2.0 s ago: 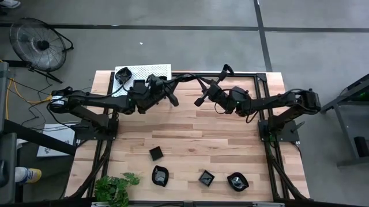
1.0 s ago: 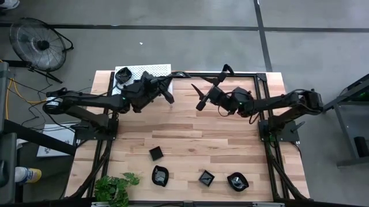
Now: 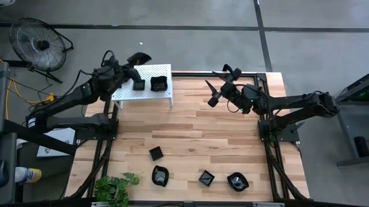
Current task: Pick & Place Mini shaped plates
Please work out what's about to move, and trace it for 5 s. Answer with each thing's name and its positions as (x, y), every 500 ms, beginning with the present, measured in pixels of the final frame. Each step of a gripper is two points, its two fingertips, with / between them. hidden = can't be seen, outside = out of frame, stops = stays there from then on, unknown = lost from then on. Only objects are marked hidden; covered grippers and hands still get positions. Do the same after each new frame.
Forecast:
black leaf-shaped dish: (140, 59) (129, 55) (130, 62) (129, 66) (125, 68) (125, 62) (127, 52) (135, 51) (122, 58) (137, 63) (152, 69)
robot's left gripper: (134, 61)/(134, 61) (125, 59)/(125, 59) (124, 64)/(124, 64) (121, 66)/(121, 66) (116, 68)/(116, 68) (115, 68)/(115, 68) (119, 54)/(119, 54) (131, 58)/(131, 58) (125, 66)/(125, 66) (127, 65)/(127, 65) (151, 70)/(151, 70)
robot's right gripper: (205, 80)/(212, 72) (209, 79)/(216, 72) (213, 79)/(220, 72) (213, 79)/(219, 72) (213, 84)/(219, 76) (213, 87)/(218, 80) (214, 88)/(220, 80) (215, 87)/(220, 80) (214, 89)/(219, 82) (213, 95)/(217, 88) (196, 98)/(199, 89)

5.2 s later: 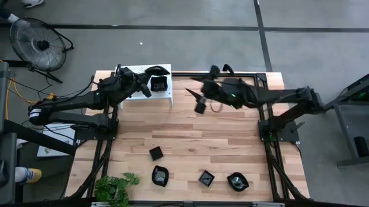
black leaf-shaped dish: (157, 71) (159, 75) (159, 76) (159, 77) (159, 77) (160, 79) (164, 76) (173, 77) (180, 91) (180, 104) (177, 108)
robot's left gripper: (152, 71)/(152, 71) (154, 75)/(154, 75) (155, 76)/(155, 76) (155, 77)/(155, 77) (155, 77)/(155, 77) (157, 77)/(159, 81) (154, 72)/(158, 81) (160, 82)/(162, 89) (169, 95)/(167, 99) (175, 110)/(172, 112) (175, 111)/(172, 112)
robot's right gripper: (186, 88)/(190, 78) (168, 84)/(170, 76) (169, 79)/(170, 73) (167, 80)/(168, 76) (168, 75)/(168, 75) (167, 77)/(167, 77) (174, 71)/(174, 71) (177, 68)/(177, 68) (186, 84)/(186, 84) (187, 99)/(187, 99) (183, 102)/(183, 102)

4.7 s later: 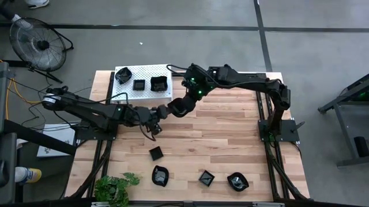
black leaf-shaped dish: (178, 108) (177, 108) (177, 108) (176, 107) (171, 93) (148, 69) (128, 70) (123, 72) stops
robot's left gripper: (175, 110)/(171, 112) (174, 111)/(172, 112) (173, 112)/(173, 112) (173, 112)/(173, 112) (169, 99)/(169, 99) (152, 76)/(152, 76) (131, 71)/(131, 71) (129, 75)/(129, 75) stops
robot's right gripper: (184, 101)/(184, 101) (183, 102)/(183, 102) (183, 102)/(183, 102) (180, 104)/(182, 102) (188, 90)/(191, 85) (208, 77)/(212, 71) (215, 73)/(219, 66) (215, 73)/(219, 66) stops

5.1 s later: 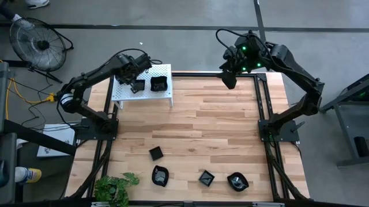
robot's left gripper: (128, 77)/(128, 77) (128, 78)/(128, 78) (128, 78)/(128, 78) (124, 76)/(125, 77) (126, 76)/(127, 79) (125, 77)/(126, 80) (129, 80)/(130, 82) (137, 92)/(138, 94) (145, 104)/(146, 107) (149, 112)/(151, 115) (159, 136)/(160, 139)
robot's right gripper: (216, 76)/(219, 69) (216, 76)/(219, 69) (216, 77)/(220, 70) (216, 77)/(220, 70) (216, 77)/(220, 70) (216, 77)/(220, 70) (217, 78)/(220, 71) (220, 89)/(223, 81) (223, 93)/(225, 85) (226, 109)/(226, 101) (240, 115)/(239, 108)

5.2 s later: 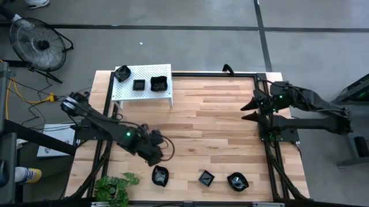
robot's left gripper: (157, 143)/(158, 146) (154, 145)/(154, 148) (149, 150)/(150, 153) (149, 151)/(149, 154) (152, 147)/(152, 150) stops

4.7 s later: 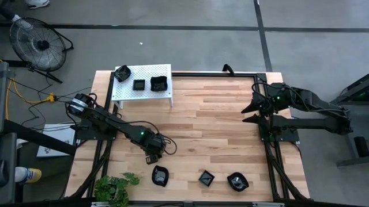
black square mini plate: (156, 153) (156, 153) (156, 151) (158, 132) (155, 111) (146, 93) (141, 85) (139, 83) (139, 84) stops
robot's left gripper: (153, 148)/(153, 151) (153, 150)/(153, 150) (152, 149)/(152, 149) (154, 136)/(154, 136) (150, 112)/(150, 112) (142, 92)/(142, 92) (135, 83)/(135, 83) (134, 82)/(134, 82) (133, 83)/(133, 83) stops

